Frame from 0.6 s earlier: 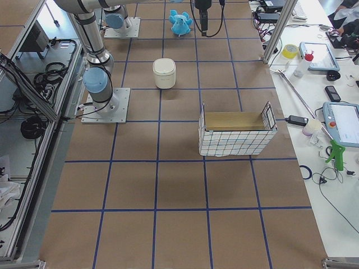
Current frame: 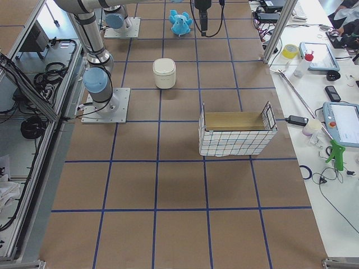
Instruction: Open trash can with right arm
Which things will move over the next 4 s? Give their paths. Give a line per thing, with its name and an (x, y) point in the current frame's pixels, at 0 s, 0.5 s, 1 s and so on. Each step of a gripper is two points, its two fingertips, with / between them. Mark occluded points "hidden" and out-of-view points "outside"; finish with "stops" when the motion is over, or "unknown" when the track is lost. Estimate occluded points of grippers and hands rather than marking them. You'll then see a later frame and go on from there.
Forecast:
black robot gripper: (203, 36)/(205, 36) (191, 44)/(193, 44) (179, 51)/(181, 51) (168, 59)/(171, 59) (164, 67)/(167, 67) (168, 62)/(170, 62) (172, 56)/(174, 56) (183, 46)/(186, 46) (194, 37)/(196, 37)

